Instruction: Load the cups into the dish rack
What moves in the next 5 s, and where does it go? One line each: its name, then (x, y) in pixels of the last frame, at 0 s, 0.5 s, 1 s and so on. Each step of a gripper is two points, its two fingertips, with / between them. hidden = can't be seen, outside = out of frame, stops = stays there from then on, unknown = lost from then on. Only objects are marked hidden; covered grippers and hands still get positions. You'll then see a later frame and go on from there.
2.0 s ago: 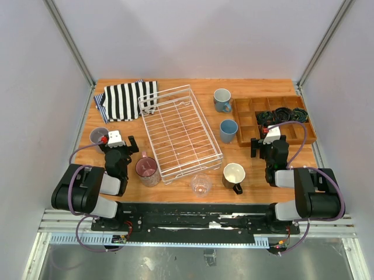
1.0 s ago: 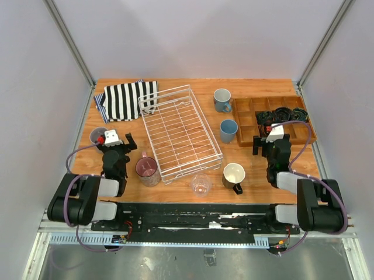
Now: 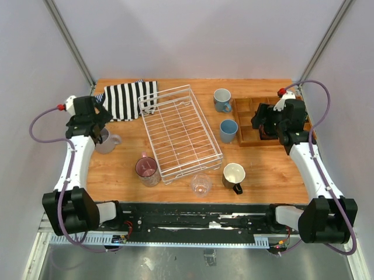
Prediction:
lavender mug: (105, 141) (105, 141) (104, 141) (104, 141) (104, 141) (105, 141) (107, 141) (119, 118) (138, 94) (163, 88) (163, 87)
robot's left gripper: (91, 131)/(105, 116) (90, 140)/(98, 131) (92, 143)/(99, 135) (87, 140)/(95, 133) (90, 145)/(97, 138) (92, 148)/(99, 142) (97, 146)/(97, 145) (107, 121)/(107, 121) (134, 94)/(135, 93) (157, 90)/(157, 90) (155, 89)/(156, 89)
robot's right gripper: (252, 120)/(271, 122) (247, 115)/(264, 118) (246, 114)/(262, 117) (244, 115)/(260, 119) (244, 113)/(261, 117) (246, 108)/(262, 113) (247, 106)/(264, 111) (236, 105)/(249, 109) (198, 110)/(203, 118) (175, 103)/(175, 113) (161, 100)/(160, 107)

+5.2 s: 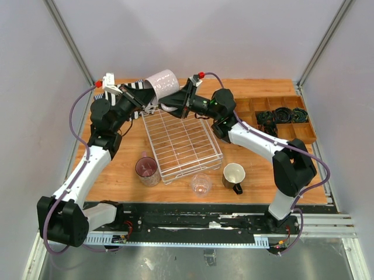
lavender mug: (162, 87) (163, 89) (172, 92) (176, 98) (178, 105) (184, 102) stops
robot's left gripper: (155, 89)/(155, 89) (149, 92)/(157, 88) (127, 102)/(140, 92) (124, 114)/(139, 102) (123, 117)/(138, 106) (122, 119)/(138, 108) (122, 121)/(137, 109) (121, 128)/(138, 117) (122, 143)/(133, 136) (128, 167)/(136, 161) (131, 178)/(140, 172)
robot's right gripper: (159, 100)/(158, 105) (160, 104)/(160, 107) (170, 98)/(172, 100) (180, 115)/(183, 115) (182, 118)/(185, 118) (185, 116)/(188, 116) (184, 114)/(187, 114) (184, 113)/(192, 113) (187, 112)/(196, 112) (191, 108)/(202, 109) (196, 112)/(209, 112)

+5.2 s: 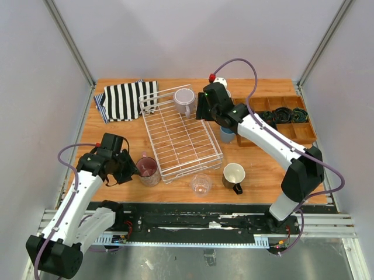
pink patterned mug: (148, 171) (148, 171) (147, 168) (135, 146) (134, 124) (140, 119) (141, 115) (138, 113) (138, 109) (142, 105) (154, 106)
robot's left gripper: (131, 178)/(139, 173) (134, 172)/(141, 168) (138, 174)/(139, 173) (126, 153)/(127, 153) (124, 126)/(125, 126) (129, 117)/(130, 117) (130, 113)/(131, 113) (129, 112)/(130, 112) (128, 108)/(129, 109) (124, 105)/(140, 109) (109, 114)/(133, 114)
robot's right gripper: (197, 113)/(210, 113) (199, 115)/(212, 115) (198, 115)/(211, 115) (187, 120)/(199, 121) (169, 115)/(172, 125) (151, 100)/(151, 112) (142, 93)/(141, 104) (139, 93)/(139, 98) (137, 93)/(137, 94) (138, 95)/(138, 96) (148, 99)/(148, 100)

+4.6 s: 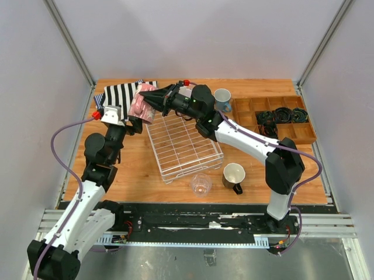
pink patterned mug: (143, 103) (157, 107) (161, 112) stops
robot's left gripper: (121, 105)/(141, 109) (105, 114)/(129, 114) (104, 119)/(127, 116) (106, 120)/(129, 117) (109, 124)/(132, 121) (111, 125)/(133, 123) (110, 125)/(133, 123) (111, 126)/(133, 124) (125, 132)/(142, 128) (141, 127)/(158, 123) (154, 124)/(168, 122)
robot's right gripper: (139, 95)/(139, 96) (150, 103)/(150, 104) (154, 122)/(155, 122) (157, 120)/(157, 120) (157, 122)/(157, 122) (158, 123)/(158, 123) (159, 126)/(159, 125) (159, 128)/(161, 124) (164, 125)/(169, 121) (177, 116)/(185, 113) (203, 119)/(213, 117)

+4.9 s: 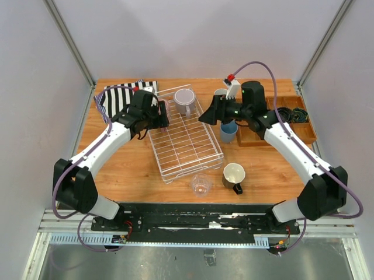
pink patterned mug: (161, 113) (161, 113) (162, 112) (162, 108) (164, 105) stops
robot's left gripper: (153, 124)/(168, 122) (154, 123)/(167, 122) (157, 117)/(167, 117) (156, 114)/(165, 115) (156, 111)/(165, 112) (152, 112)/(167, 111) (147, 105)/(165, 104) (151, 121)/(169, 118) (155, 120)/(172, 117) (152, 117)/(169, 114) (147, 116)/(166, 113)
robot's right gripper: (199, 119)/(209, 117) (210, 121)/(221, 121) (212, 123)/(222, 122) (212, 123)/(222, 122) (213, 124)/(222, 123) (214, 125)/(224, 125) (224, 127)/(236, 128) (233, 128)/(245, 129) (228, 112)/(238, 113) (226, 97)/(236, 100) (225, 97)/(231, 101)

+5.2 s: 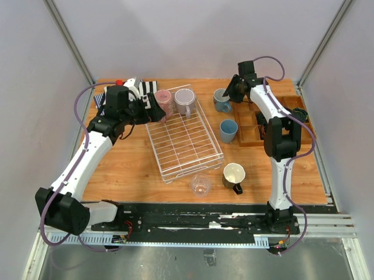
blue mug with red flower: (222, 100) (220, 101) (218, 95) (217, 79) (207, 78) (198, 84) (197, 84) (195, 84) (194, 83) (195, 85) (195, 88)
robot's left gripper: (146, 116)/(165, 113) (145, 116)/(164, 113) (150, 114)/(167, 113) (169, 109)/(179, 112) (186, 102)/(192, 109) (194, 94)/(197, 102) (197, 98)/(198, 102) (198, 100)/(199, 103) (199, 100)/(200, 103) (200, 100)/(200, 101) (198, 105)/(199, 106)
robot's right gripper: (224, 96)/(230, 100) (227, 102)/(228, 103) (222, 103)/(223, 104) (227, 76)/(227, 76) (207, 86)/(206, 87) (203, 91)/(203, 91) (200, 90)/(199, 91) (198, 91)/(198, 91) (197, 89)/(197, 90) (197, 91)/(197, 92) (195, 94)/(194, 101)

